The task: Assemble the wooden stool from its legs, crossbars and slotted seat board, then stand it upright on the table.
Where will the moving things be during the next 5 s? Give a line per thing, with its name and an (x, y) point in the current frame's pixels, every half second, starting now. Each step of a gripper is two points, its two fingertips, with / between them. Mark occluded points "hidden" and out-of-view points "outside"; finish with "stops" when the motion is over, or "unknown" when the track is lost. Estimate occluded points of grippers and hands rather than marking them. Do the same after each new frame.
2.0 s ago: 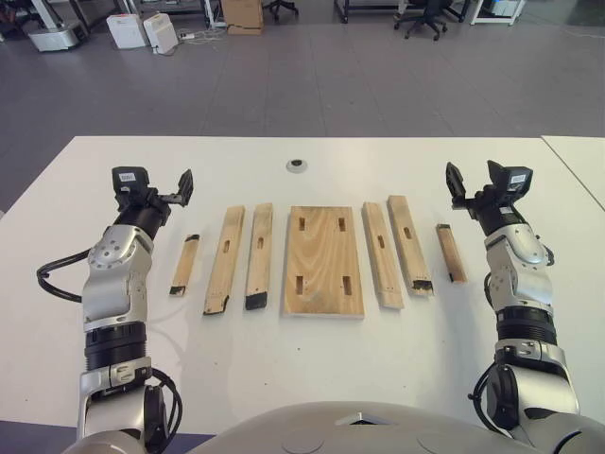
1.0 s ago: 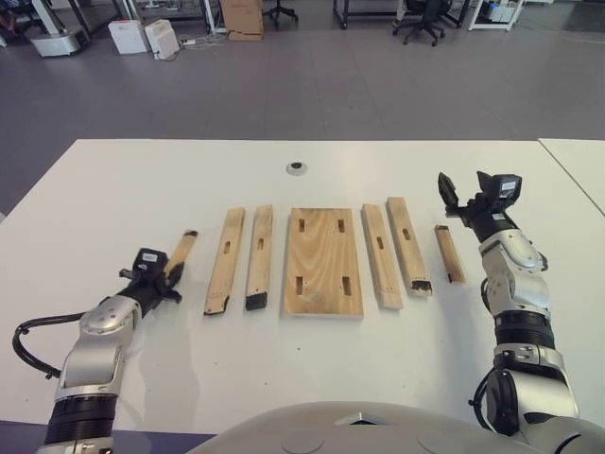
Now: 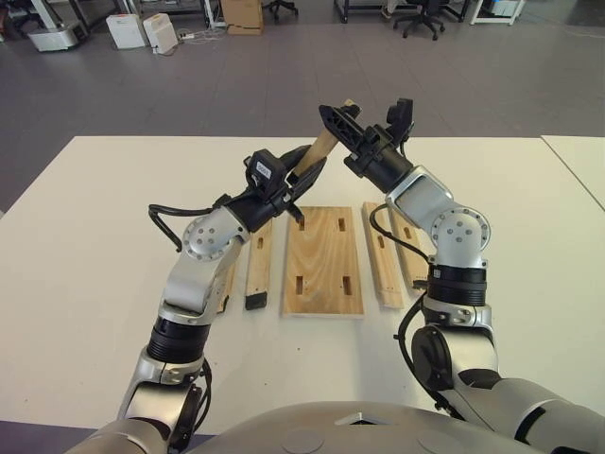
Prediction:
short wooden crossbar: (321, 145) (392, 201) (402, 218) (398, 221) (396, 223) (386, 205) (368, 165) (337, 192) (280, 237) (298, 242) (313, 245)
slotted wooden leg: (382, 254) (382, 254) (386, 255) (388, 255) (389, 255) (372, 232) (332, 187) (303, 203) (242, 244) (251, 236) (261, 232)
left gripper: (313, 146)/(327, 158) (251, 152)/(278, 160) (239, 158)/(267, 164) (240, 162)/(268, 169) (243, 165)/(271, 172) (268, 159)/(292, 163) (313, 147)/(327, 142) (287, 167)/(301, 161) (219, 216)/(238, 210) (237, 212)/(257, 206) (248, 206)/(274, 200)
right gripper: (320, 105)/(336, 108) (394, 175)/(408, 180) (400, 195)/(414, 196) (387, 217)/(405, 212) (374, 249)/(398, 238) (363, 235)/(386, 224) (327, 200)/(353, 185) (328, 225)/(352, 210) (368, 293)/(381, 269) (352, 287)/(365, 263) (357, 268)/(371, 246)

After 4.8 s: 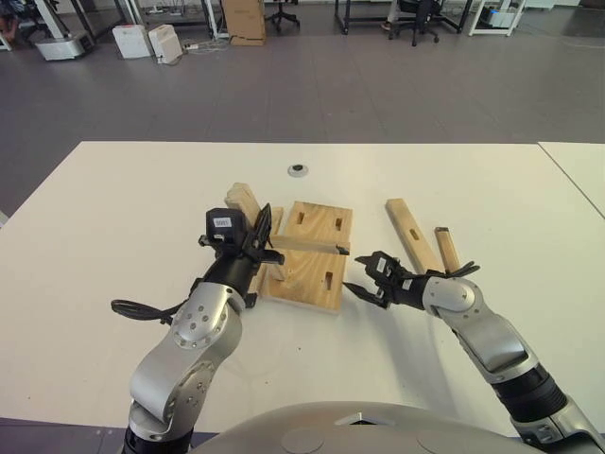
short wooden crossbar: (308, 245) (320, 244) (338, 249) (353, 253) (353, 253) (354, 253) (354, 253) (354, 253) (364, 254) (387, 245) (385, 248)
slotted wooden leg: (262, 256) (259, 256) (258, 256) (258, 256) (298, 167) (338, 78) (352, 83) (404, 194) (441, 242) (436, 229) (433, 229)
slotted wooden seat board: (310, 256) (320, 255) (330, 257) (337, 259) (337, 259) (337, 259) (337, 259) (337, 259) (342, 262) (354, 257) (353, 257)
slotted wooden leg: (257, 232) (268, 232) (285, 241) (299, 248) (299, 248) (299, 248) (299, 248) (299, 248) (309, 253) (340, 251) (338, 252)
left gripper: (248, 209)/(268, 203) (248, 201)/(283, 195) (249, 225)/(283, 226) (247, 249)/(279, 257) (275, 179)/(305, 191) (302, 109)/(331, 124) (315, 101)/(338, 128) (267, 108)/(306, 137) (246, 116)/(291, 143) (274, 118)/(320, 147) (302, 124)/(349, 155)
right gripper: (342, 283)/(354, 259) (378, 247)/(395, 227) (392, 232)/(411, 215) (402, 221)/(423, 206) (383, 111)/(405, 103) (365, 0)/(388, 0) (371, 8)/(395, 8) (425, 140)/(445, 144) (461, 196)/(480, 202) (433, 189)/(453, 188) (398, 220)/(428, 217)

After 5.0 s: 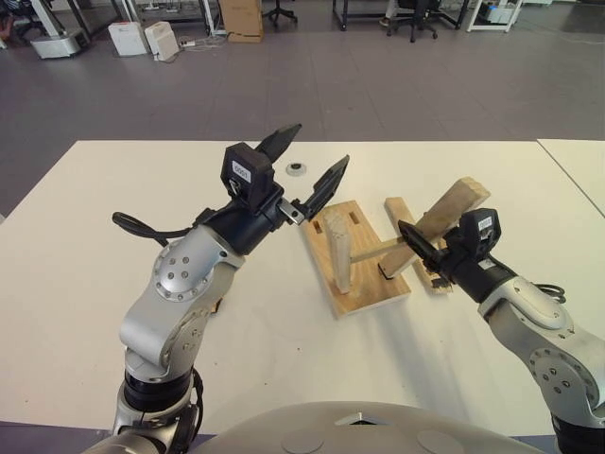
short wooden crossbar: (385, 248) (374, 245) (364, 244) (355, 250) (311, 273) (298, 278) (287, 229) (301, 191) (322, 180) (329, 180) (335, 181)
short wooden crossbar: (451, 254) (451, 254) (450, 254) (447, 254) (451, 254) (451, 254) (451, 254) hidden (450, 253) (450, 254) (463, 243)
slotted wooden leg: (433, 229) (425, 228) (417, 228) (409, 238) (359, 288) (344, 299) (283, 250) (269, 199) (284, 174) (291, 172) (295, 174)
slotted wooden seat board: (353, 257) (347, 253) (342, 249) (338, 252) (326, 274) (322, 279) (328, 268) (329, 260) (325, 260) (324, 262) (336, 261)
slotted wooden leg: (338, 252) (327, 247) (317, 244) (307, 245) (257, 244) (250, 244) (281, 195) (328, 170) (361, 171) (368, 174) (373, 173)
left gripper: (302, 124)/(349, 155) (302, 107)/(349, 137) (304, 104)/(349, 133) (283, 154)/(321, 181) (215, 252)/(236, 279) (268, 282)/(278, 321) (239, 231)/(255, 265) (254, 210)/(270, 241) (265, 206)/(285, 232) (266, 229)/(287, 256) (276, 236)/(297, 264)
right gripper: (398, 220)/(428, 217) (414, 176)/(440, 169) (425, 142)/(447, 132) (406, 165)/(426, 155) (320, 263)/(334, 248) (373, 231)/(386, 210) (377, 220)/(388, 197) (365, 229)/(373, 207) (412, 229)/(429, 219) (443, 241)/(464, 239) (455, 245)/(472, 244)

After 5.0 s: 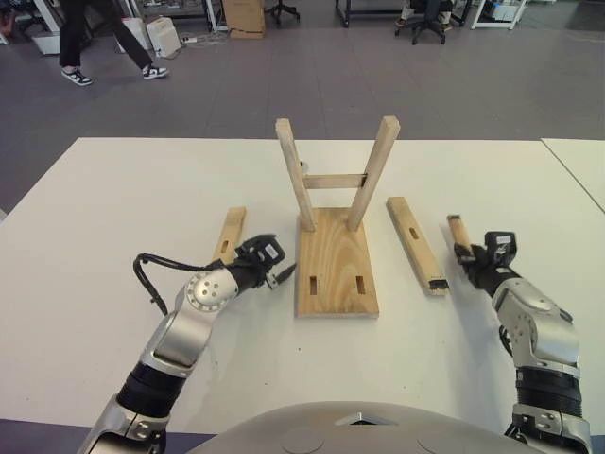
short wooden crossbar: (463, 243) (386, 140) (328, 78) (265, 136) (198, 223) (202, 223) (205, 223) (195, 221) (182, 228) (178, 233) (181, 236)
left gripper: (276, 236)/(297, 264) (301, 88)/(327, 99) (306, 9)/(331, 9) (246, 94)/(263, 93) (181, 200)/(196, 196) (188, 199)/(203, 196) (196, 199)/(210, 197) (201, 225)/(215, 223) (207, 244)/(220, 242) (195, 233)/(207, 230) (183, 224)/(193, 223)
right gripper: (455, 245)/(472, 244) (377, 149)/(397, 133) (326, 98)/(348, 70) (361, 135)/(386, 110) (423, 175)/(451, 163) (416, 178)/(443, 165) (409, 181)/(435, 166) (402, 178)/(428, 161) (401, 175)/(427, 157) (400, 174)/(426, 157) (399, 178)/(424, 161)

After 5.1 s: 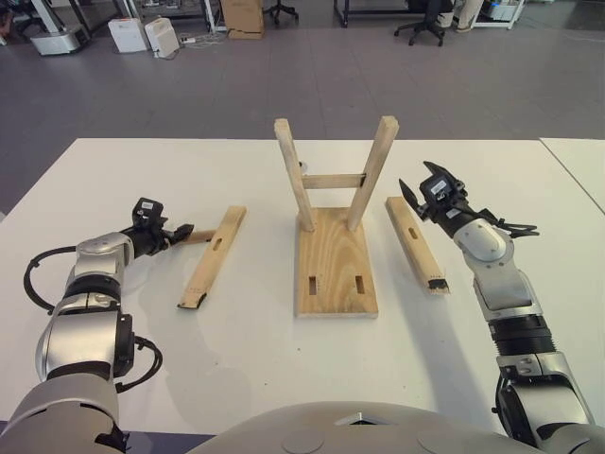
short wooden crossbar: (183, 238) (192, 270) (196, 271) (202, 274) (192, 238) (210, 192) (274, 147) (320, 136) (339, 176) (333, 198) (251, 192)
slotted wooden leg: (213, 257) (216, 257) (220, 258) (233, 261) stops
left gripper: (183, 225)/(194, 225) (159, 241)/(188, 251) (174, 256)/(202, 265) (190, 268)/(220, 275) (183, 239)/(206, 243) (201, 194)/(220, 199) (268, 141)/(286, 154) (312, 128)/(330, 148) (325, 175)/(342, 202) (335, 200)/(348, 217) (260, 194)/(272, 197)
right gripper: (399, 179)/(423, 162) (400, 177)/(424, 159) (399, 178)/(423, 160) (397, 181)/(421, 163) (415, 143)/(445, 125) (410, 102)/(441, 88) (364, 74)/(387, 70) (335, 82)/(349, 81) (332, 144)/(334, 133) (318, 176)/(316, 163) (364, 140)/(367, 125)

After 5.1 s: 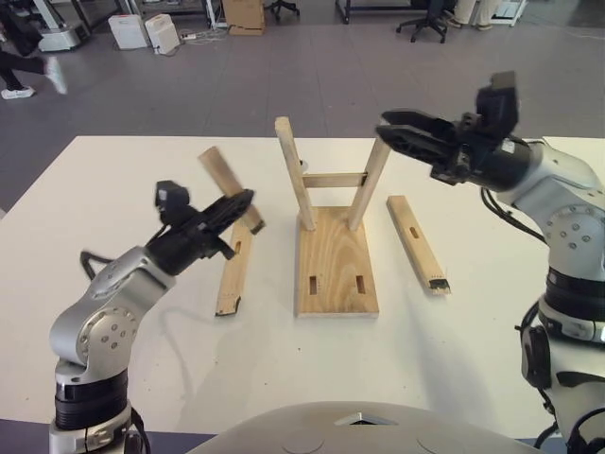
short wooden crossbar: (232, 190) (216, 207) (213, 220) (223, 230) (221, 238) (222, 238) (217, 238) (211, 238) (205, 237) (163, 109) (238, 40)
slotted wooden leg: (235, 261) (235, 261) (236, 262) (235, 266) (229, 270) (227, 270) (224, 270) (220, 269) (216, 268) (199, 148) (286, 91)
left gripper: (240, 192)/(253, 191) (219, 207)/(231, 204) (212, 220)/(225, 216) (221, 232)/(234, 229) (221, 239)/(234, 236) (223, 240)/(236, 238) (214, 252)/(232, 255) (204, 264)/(227, 271) (196, 271)/(218, 282) (171, 165)/(198, 177) (245, 117)/(276, 136)
right gripper: (376, 130)/(381, 114) (393, 154)/(401, 146) (398, 173)/(409, 169) (397, 175)/(407, 172) (399, 177)/(409, 173) (399, 179)/(409, 175) (399, 176)/(409, 173) (398, 174)/(409, 170) (398, 174)/(408, 169) (369, 107)/(382, 105) (324, 35)/(340, 37)

